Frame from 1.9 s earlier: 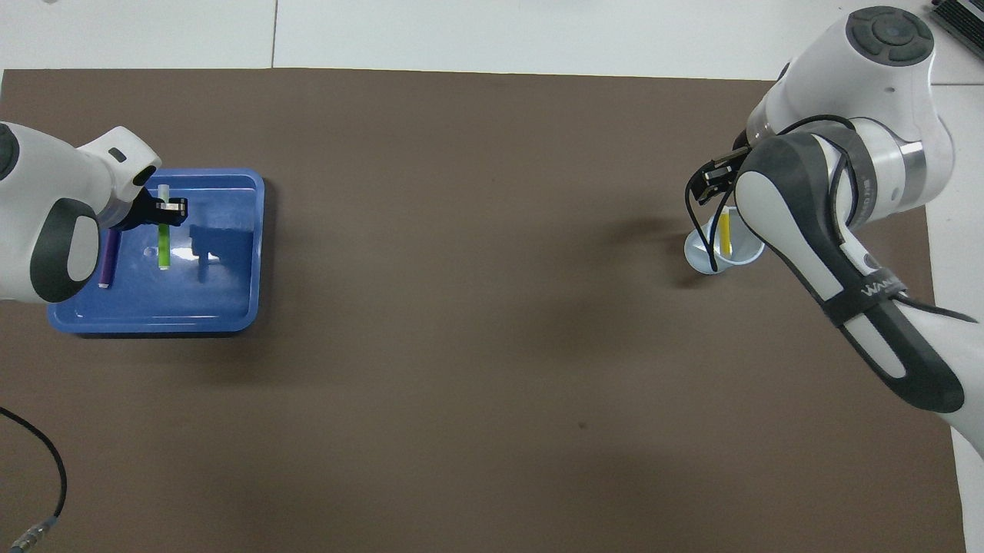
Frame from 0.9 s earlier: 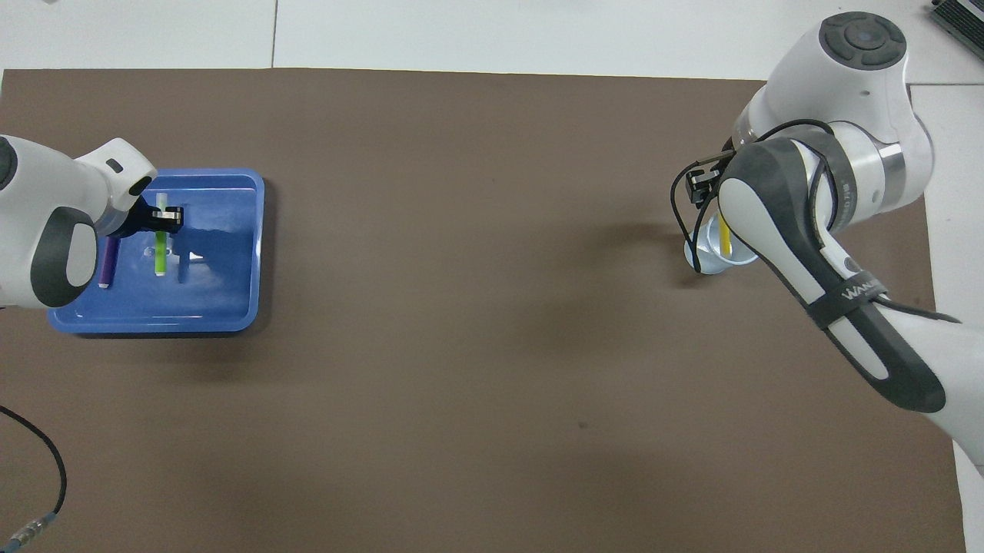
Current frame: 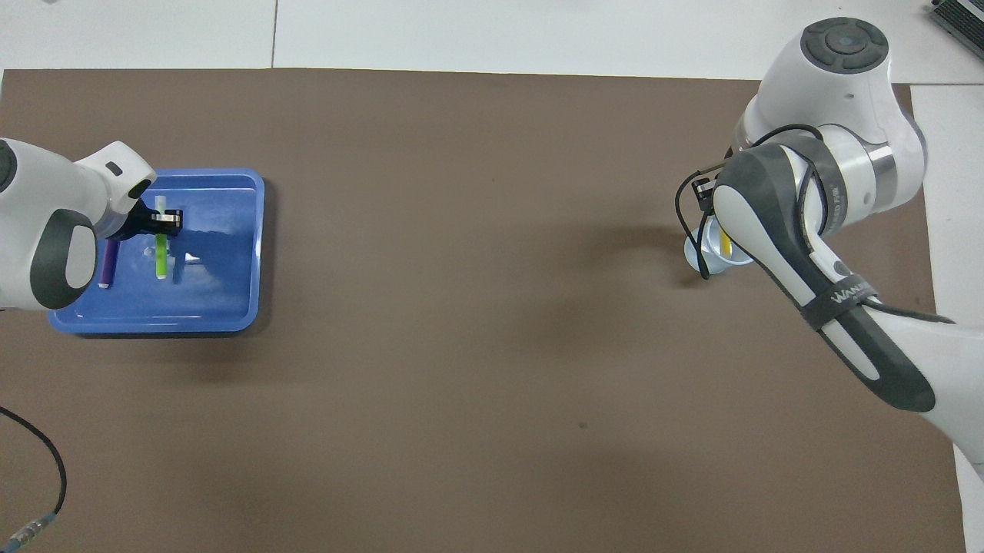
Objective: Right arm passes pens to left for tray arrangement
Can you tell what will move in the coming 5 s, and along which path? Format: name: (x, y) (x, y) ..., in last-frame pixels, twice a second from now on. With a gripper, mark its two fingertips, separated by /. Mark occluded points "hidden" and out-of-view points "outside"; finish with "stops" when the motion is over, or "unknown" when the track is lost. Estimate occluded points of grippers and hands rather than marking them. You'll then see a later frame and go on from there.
yellow pen: (726, 233) (726, 233) (726, 233) (730, 230) (746, 221) (772, 204) (761, 193) (670, 188) (564, 185) (482, 191) (445, 206)
robot's left gripper: (171, 228)/(159, 228) (173, 228)/(157, 228) (175, 227)/(154, 228) (177, 225)/(149, 226) (176, 223)/(147, 224) (174, 222)/(135, 224) (196, 228)/(147, 237) (237, 245)/(189, 268) (295, 253)/(256, 293) (343, 244)/(313, 295) (371, 214)/(353, 273)
robot's right gripper: (734, 202)/(705, 210) (729, 205)/(707, 211) (725, 209)/(707, 214) (721, 210)/(711, 213) (738, 198)/(727, 201) (771, 177)/(758, 180) (791, 163)/(777, 165) (704, 161)/(691, 157) (590, 166)/(579, 157) (509, 182)/(501, 168) (480, 197)/(476, 182)

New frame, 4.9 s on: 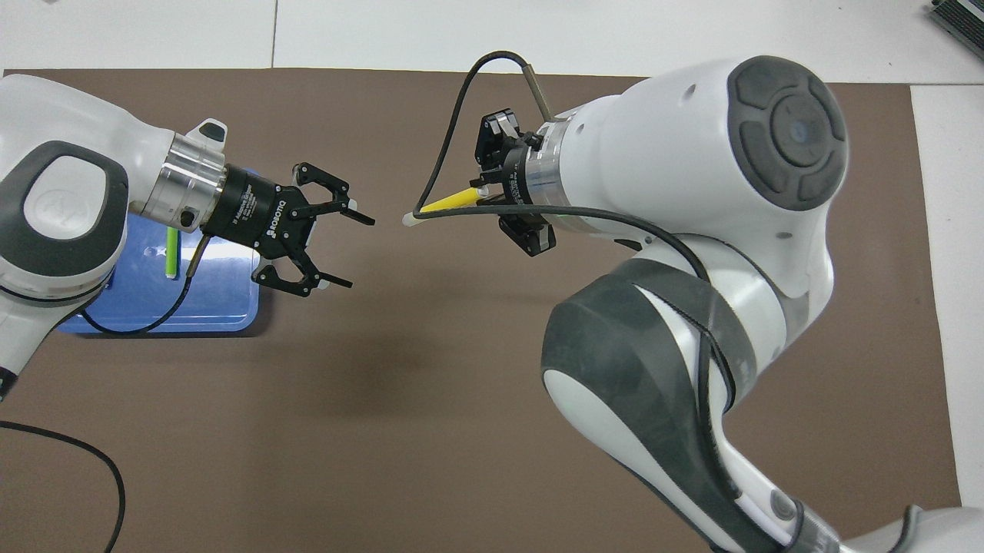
yellow pen: (446, 204) (440, 214) (435, 222) (432, 228) (434, 230) (435, 229) (433, 231) (412, 245) (364, 264) (308, 280) (253, 283)
robot's left gripper: (368, 220)/(348, 278) (372, 192)/(361, 250) (413, 177)/(410, 234) (408, 195)/(404, 239) (420, 208)/(414, 251) (425, 229)/(423, 242) (425, 229)/(423, 242) (408, 239)/(404, 251) (364, 254)/(357, 264) (302, 263)/(293, 270) (258, 268)/(247, 272)
robot's right gripper: (482, 197)/(477, 182) (472, 206)/(467, 191) (464, 220)/(459, 205) (463, 225)/(459, 211) (463, 229)/(459, 214) (462, 228)/(458, 214) (462, 229)/(458, 214) (481, 251)/(460, 181) (554, 256)/(512, 186) (655, 246)/(593, 195) (667, 239)/(599, 197)

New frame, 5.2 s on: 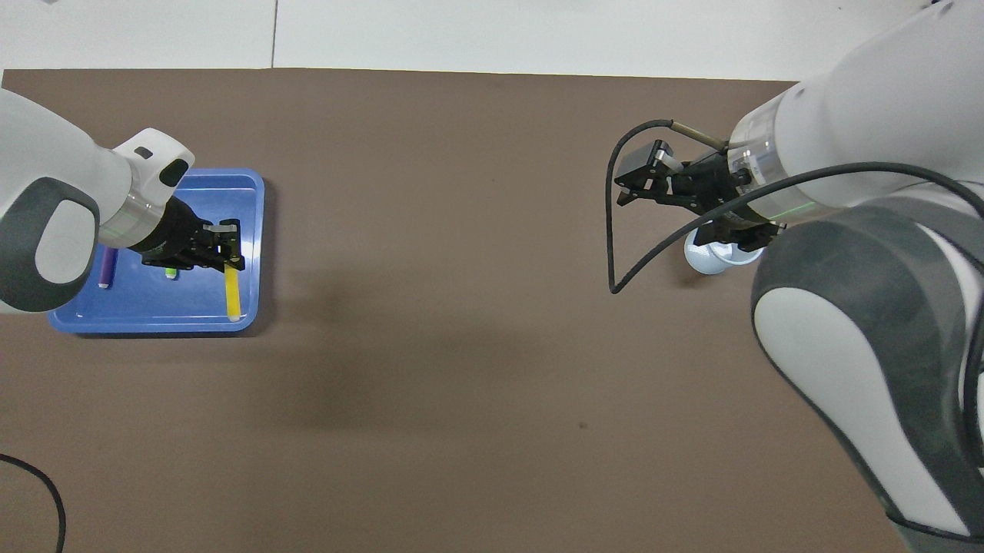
yellow pen: (232, 281) (222, 270) (213, 259) (203, 247) (213, 254) stops
robot's left gripper: (238, 261)/(227, 264) (205, 244)/(195, 246) (201, 237)/(190, 238) (208, 236)/(199, 237) (217, 244)/(208, 245) (219, 244)/(204, 246) (222, 242)/(197, 245) (221, 230)/(172, 236) (198, 222)/(141, 229) (195, 231)/(128, 233) (183, 234)/(115, 237)
robot's right gripper: (695, 235)/(626, 198) (810, 215)/(736, 196) (903, 211)/(822, 207) (923, 217)/(840, 215) (915, 234)/(831, 233) (920, 235)/(835, 233) (879, 236)/(794, 239) (893, 262)/(807, 263) (942, 270)/(847, 269) (939, 274)/(846, 273) (945, 284)/(854, 280)

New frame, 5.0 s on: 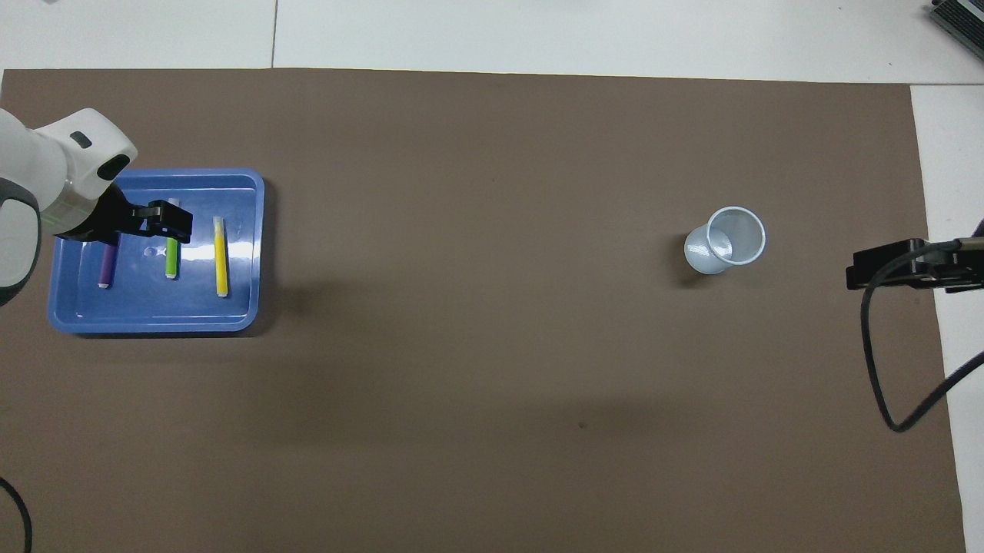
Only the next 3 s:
robot's left gripper: (183, 234)/(115, 237) (155, 231)/(86, 237) (157, 227)/(72, 226) (121, 225)/(35, 219) stops

